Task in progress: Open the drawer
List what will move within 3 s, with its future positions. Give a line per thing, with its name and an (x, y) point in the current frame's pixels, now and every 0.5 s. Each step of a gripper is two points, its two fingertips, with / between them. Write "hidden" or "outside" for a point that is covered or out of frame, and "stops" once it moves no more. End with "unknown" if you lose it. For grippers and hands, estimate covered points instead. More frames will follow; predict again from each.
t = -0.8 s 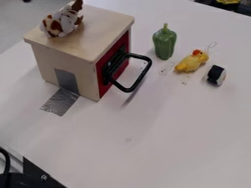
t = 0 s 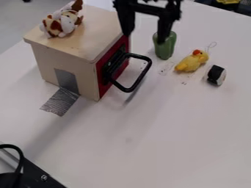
wooden drawer with red front and black handle: (89, 56) (89, 56) (89, 56) (90, 57) (104, 61) (119, 65) (135, 70)
black robot gripper: (127, 35)/(160, 43) (132, 69)/(161, 83) (131, 81)/(157, 98) (133, 88)/(149, 98) (148, 92)/(161, 100) (166, 95)/(177, 102) (184, 99)/(194, 105)

